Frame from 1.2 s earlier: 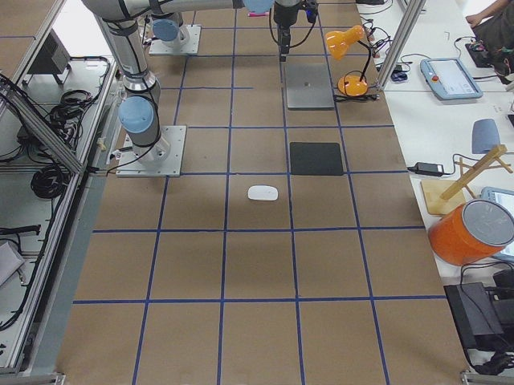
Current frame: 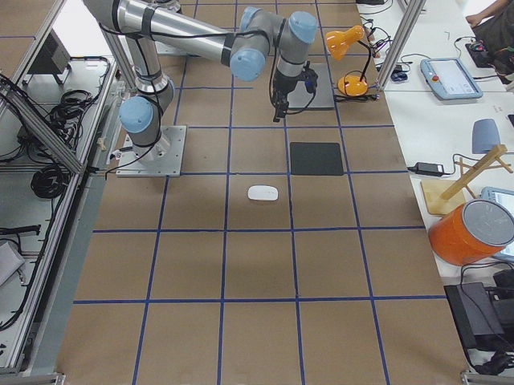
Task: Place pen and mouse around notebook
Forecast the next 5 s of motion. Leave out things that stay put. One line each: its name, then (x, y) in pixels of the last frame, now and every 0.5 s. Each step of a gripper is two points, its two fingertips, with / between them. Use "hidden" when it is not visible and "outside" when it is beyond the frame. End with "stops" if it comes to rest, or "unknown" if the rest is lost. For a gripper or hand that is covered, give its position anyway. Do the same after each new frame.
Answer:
white computer mouse: (263, 193) (263, 193) (263, 193) (263, 193) (263, 193) (263, 193) (266, 192) (294, 170) (311, 156) (316, 152) (315, 152)
pink pen: hidden hidden (259, 14) (259, 14) (259, 14) (259, 14) (260, 13) (266, 14) (270, 23) (273, 39) (268, 58)
robot's left gripper: outside outside outside (259, 3)/(259, 11) (258, 6)/(259, 14) (258, 10)/(259, 15) (259, 11)/(259, 12) (262, 10)/(263, 11) (272, 19)/(274, 20) (275, 34)/(278, 35) (265, 61)/(268, 62)
robot's right gripper: (273, 104)/(275, 122) (260, 151)/(259, 170) (260, 167)/(259, 187) (263, 177)/(264, 197) (259, 182)/(260, 202) (259, 185)/(261, 205) (263, 187)/(264, 200) (287, 161)/(289, 174) (313, 154)/(315, 165) (313, 147)/(315, 158) (311, 147)/(313, 158)

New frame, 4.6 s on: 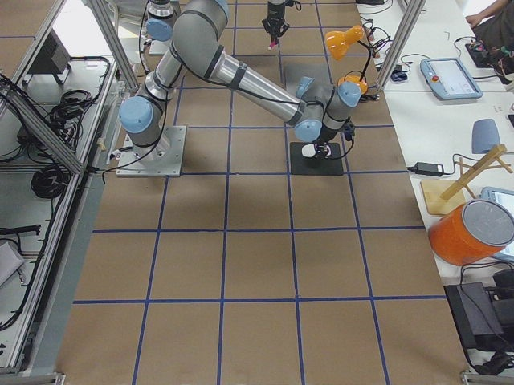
pink pen: (274, 43) (267, 62) (264, 73) (264, 80) stops
robot's left gripper: (274, 39)/(277, 40) (263, 65)/(267, 65) (263, 76)/(266, 76) (263, 81)/(267, 81) (260, 78)/(272, 80) (261, 60)/(279, 62) (259, 20)/(272, 28) outside outside stops
robot's right gripper: (312, 146)/(314, 158) (311, 148)/(313, 159) (313, 145)/(316, 161) (312, 118)/(316, 135) (284, 71)/(288, 87) (288, 56)/(293, 72) (285, 46)/(290, 60) (286, 52)/(291, 67) stops

